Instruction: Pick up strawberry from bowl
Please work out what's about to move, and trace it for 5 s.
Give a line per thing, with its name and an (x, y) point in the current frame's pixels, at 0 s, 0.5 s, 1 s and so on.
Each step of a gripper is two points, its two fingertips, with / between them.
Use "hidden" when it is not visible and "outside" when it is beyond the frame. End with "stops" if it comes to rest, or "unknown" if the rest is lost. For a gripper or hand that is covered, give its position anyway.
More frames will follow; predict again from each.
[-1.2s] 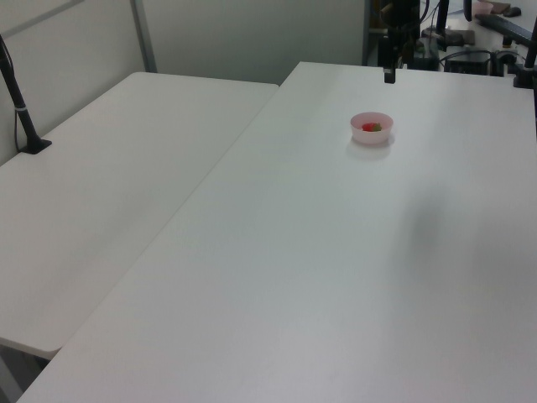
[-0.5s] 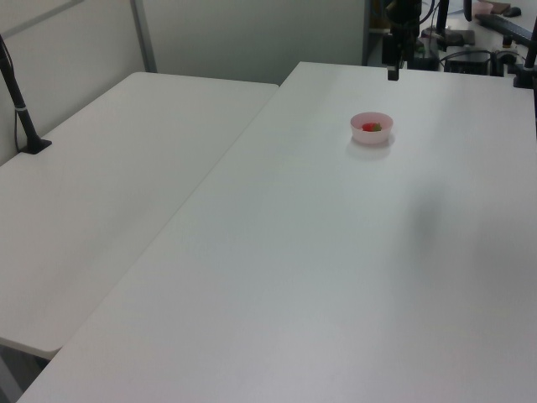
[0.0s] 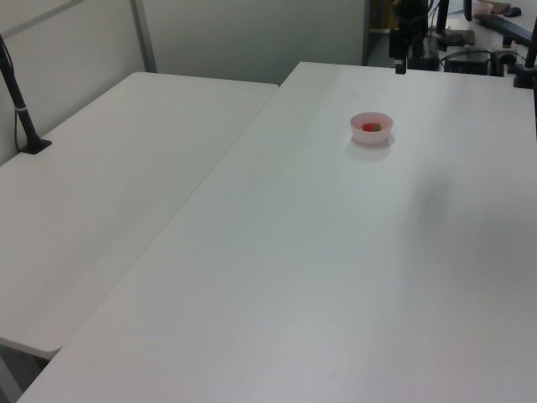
gripper: (416, 57)/(401, 74) (409, 68)/(388, 80) (390, 100)/(369, 109) (385, 111)/(364, 118) (383, 121)/(362, 128) (379, 123)/(358, 130) (378, 128)/(359, 135) (373, 125)/(359, 130) (373, 118)/(359, 123) (375, 126)/(358, 132) (375, 128)/(357, 135)

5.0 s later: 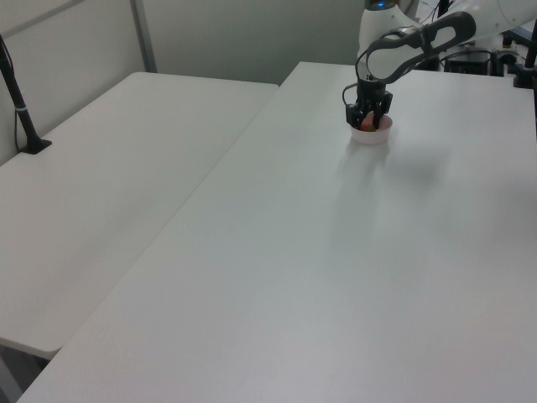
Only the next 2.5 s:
red strawberry: (368, 129) (368, 129) (367, 122) (379, 101) (404, 95) (413, 108)
gripper: (375, 128)/(357, 135) (372, 130)/(360, 135) (371, 124)/(360, 128) (380, 104)/(370, 109) (409, 95)/(401, 101) (411, 92)/(400, 103)

